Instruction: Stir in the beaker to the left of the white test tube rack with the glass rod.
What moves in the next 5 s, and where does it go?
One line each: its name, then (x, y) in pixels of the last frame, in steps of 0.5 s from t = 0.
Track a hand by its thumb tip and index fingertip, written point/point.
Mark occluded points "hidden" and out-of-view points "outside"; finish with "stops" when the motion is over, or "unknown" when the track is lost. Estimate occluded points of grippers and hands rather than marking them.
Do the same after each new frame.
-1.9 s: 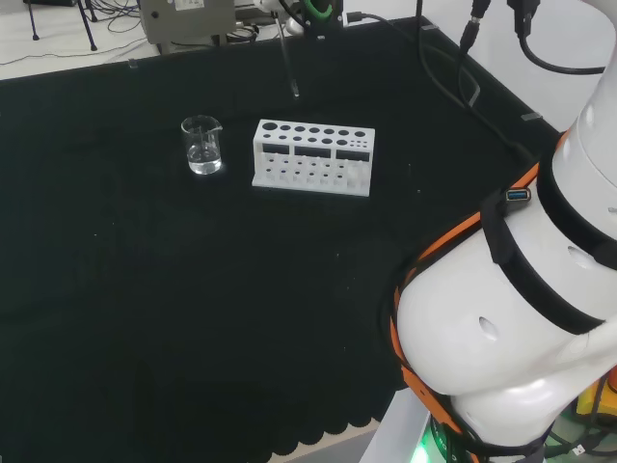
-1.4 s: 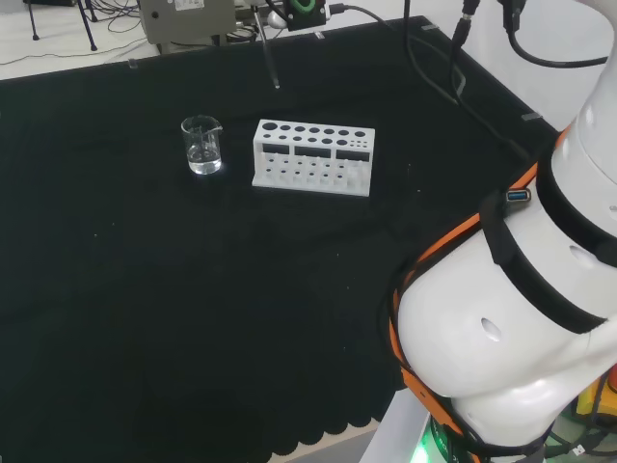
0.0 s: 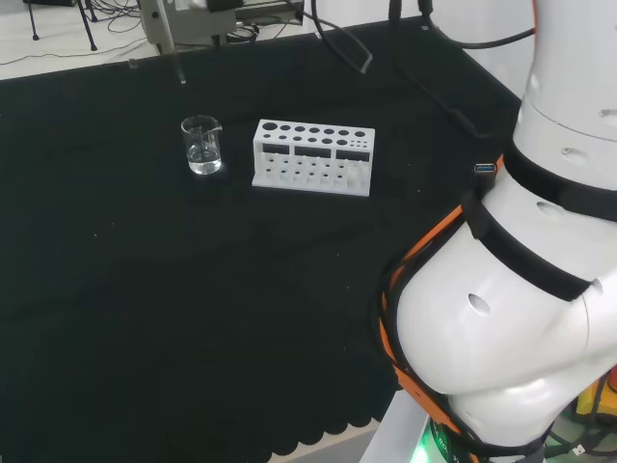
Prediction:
glass stirring rod: (166, 27) (157, 41) (165, 45) (174, 52) (178, 56) (184, 72) (185, 85) (179, 87) (182, 95) (190, 94) (197, 96)
five-fingered robot hand: outside (148, 1)/(139, 1) (156, 5)/(147, 6) (167, 12)/(157, 13) (172, 16)/(162, 18) (176, 32)/(167, 35) (176, 44)/(168, 48) (172, 46)/(163, 50) (175, 55)/(167, 60) (185, 54)/(177, 59) (193, 56)/(185, 61)

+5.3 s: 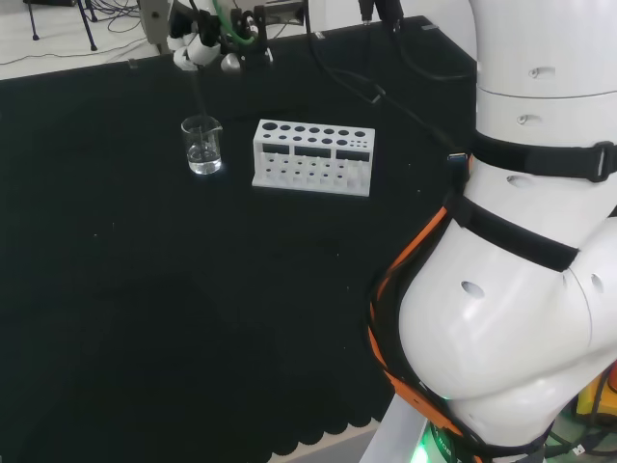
glass stirring rod: (200, 99) (193, 95) (186, 90) (198, 91) (192, 97) (185, 94) (180, 90) (180, 94) (180, 98) (184, 97) (194, 91)
five-fingered robot hand: (196, 61)/(188, 67) (187, 54)/(180, 60) (179, 48)/(171, 53) (193, 49)/(186, 54) (188, 57)/(181, 62) (179, 53)/(172, 58) (173, 48)/(165, 53) (175, 53)/(167, 59) (176, 59)/(169, 64) (181, 58)/(174, 63) (189, 50)/(183, 54)

